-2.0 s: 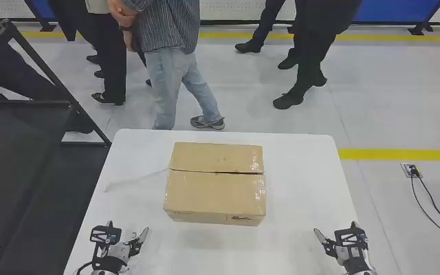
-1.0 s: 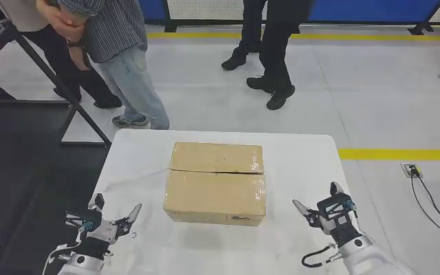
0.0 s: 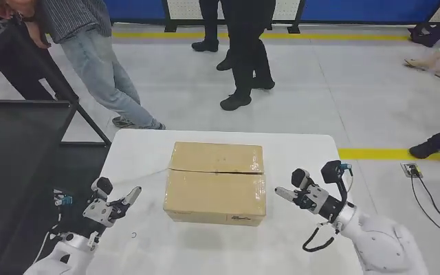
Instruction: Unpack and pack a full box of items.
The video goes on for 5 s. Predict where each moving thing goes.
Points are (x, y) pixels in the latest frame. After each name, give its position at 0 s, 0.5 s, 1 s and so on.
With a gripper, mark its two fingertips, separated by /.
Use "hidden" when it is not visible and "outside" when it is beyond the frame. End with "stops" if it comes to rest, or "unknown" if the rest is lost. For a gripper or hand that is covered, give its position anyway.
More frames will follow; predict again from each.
robot's left gripper: (103, 179)/(141, 189) (116, 178)/(148, 185) (131, 181)/(150, 188) (132, 179)/(151, 186) (159, 196)/(167, 220) (169, 223)/(175, 251) (170, 219)/(176, 243) stops
robot's right gripper: (275, 191)/(295, 173) (277, 183)/(289, 171) (273, 183)/(269, 178) (279, 196)/(260, 187) (266, 250)/(256, 225) (277, 221)/(263, 208) (281, 194)/(263, 196) (266, 159)/(257, 181) (266, 124)/(254, 145) (261, 122)/(250, 143) (247, 103)/(245, 129)

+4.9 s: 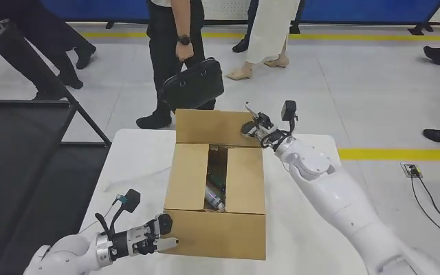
cardboard box: (216, 186) (216, 189) (213, 197) (213, 196) (212, 195) (212, 192) stops
robot's left gripper: (170, 219)/(176, 243) (170, 219)/(176, 243) (170, 219)/(176, 243) (172, 226)/(180, 253) (166, 220)/(169, 248) (140, 200)/(146, 212) (148, 204)/(156, 216) (160, 209)/(170, 221) (144, 202)/(153, 213) (118, 201)/(127, 212) (115, 199)/(125, 207)
robot's right gripper: (248, 103)/(245, 127) (238, 110)/(241, 137) (233, 115)/(240, 142) (233, 114)/(239, 142) (239, 106)/(241, 133) (230, 117)/(229, 143) (223, 129)/(224, 155) (206, 153)/(215, 174) (195, 156)/(204, 176) (168, 141)/(174, 163) (166, 141)/(172, 163)

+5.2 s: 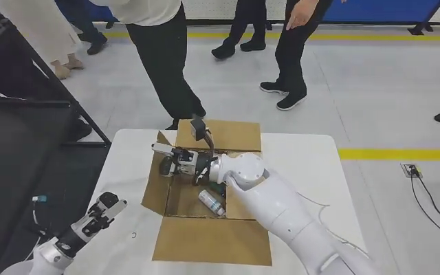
robot's left gripper: (113, 196)/(124, 203) (117, 200)/(136, 200) (113, 201)/(135, 196) (116, 209)/(141, 201) (118, 210)/(142, 200) (112, 204)/(137, 196) (112, 199)/(139, 192) (93, 171)/(118, 170) (159, 169)/(173, 175) (167, 173)/(177, 172) (214, 189)/(233, 180)
robot's right gripper: (155, 144)/(163, 166) (142, 151)/(152, 172) (153, 144)/(158, 158) (193, 132)/(186, 142) (207, 137)/(198, 147) (210, 139)/(201, 149) (214, 143)/(203, 152) (216, 146)/(206, 156) (260, 158)/(246, 165) (267, 159)/(250, 166) (319, 185)/(287, 183)

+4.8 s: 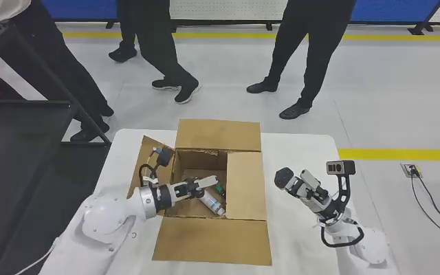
robot's left gripper: (201, 186)/(216, 178) (222, 189)/(244, 180) (239, 176)/(257, 170) (252, 175)/(269, 171) (267, 174)/(286, 170) (267, 165)/(285, 162) (217, 152)/(228, 159) (136, 154)/(128, 156) (125, 155)/(111, 155) (90, 165)/(60, 156) (108, 168)/(83, 159)
robot's right gripper: (305, 172)/(276, 173) (324, 194)/(289, 189) (305, 207)/(275, 201) (310, 230)/(268, 214) (291, 233)/(264, 213) (291, 202)/(279, 196) (295, 185)/(284, 184) (299, 165)/(289, 175) (295, 163)/(286, 175) (287, 171)/(282, 187) (277, 167)/(274, 176)

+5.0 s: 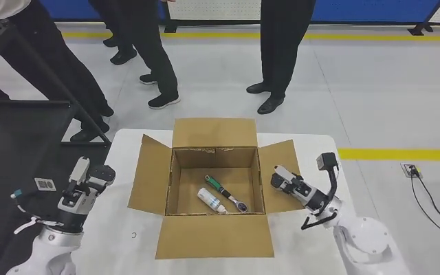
robot's left gripper: (108, 168)/(83, 159) (100, 177)/(69, 171) (93, 180)/(58, 176) (88, 182)/(51, 178) (86, 184)/(48, 181) (87, 187)/(49, 184) (88, 186)/(52, 182) (90, 183)/(55, 179) (91, 183)/(56, 178) (93, 182)/(59, 177) (93, 181)/(59, 176)
robot's right gripper: (277, 167)/(274, 176) (204, 179)/(229, 179) (187, 189)/(221, 185) (188, 190)/(222, 185) (194, 192)/(228, 179) (210, 188)/(243, 173) (213, 193)/(246, 178) (217, 192)/(244, 173) (222, 194)/(236, 182) (221, 197)/(235, 184) (224, 198)/(234, 189)

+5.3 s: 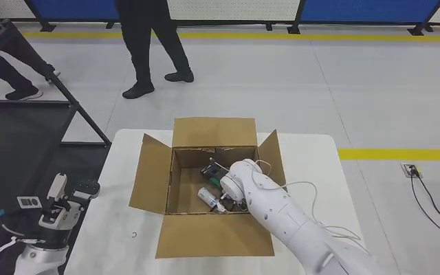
green-handled ratchet wrench: (226, 192) (226, 190) (226, 188) (228, 184) (229, 177) (261, 179) (300, 178) (331, 175) (335, 176) (318, 180) (318, 195)
robot's left gripper: (93, 181)/(59, 175) (94, 181)/(61, 176) (98, 180)/(66, 175) (105, 178)/(75, 172) (110, 180)/(82, 175) (120, 178)/(94, 172) (129, 175)/(106, 169) (129, 176)/(107, 170) (125, 173)/(103, 169) (94, 162)/(51, 160) (93, 163)/(48, 160)
robot's right gripper: (225, 195)/(232, 189) (228, 191)/(230, 189) (221, 190)/(224, 188) (225, 190)/(228, 188) (226, 181)/(229, 179) (252, 179)/(256, 177) (292, 179)/(296, 178) (335, 175)/(339, 175) (322, 177)/(326, 178) (315, 181)/(318, 181) (316, 197)/(319, 197)

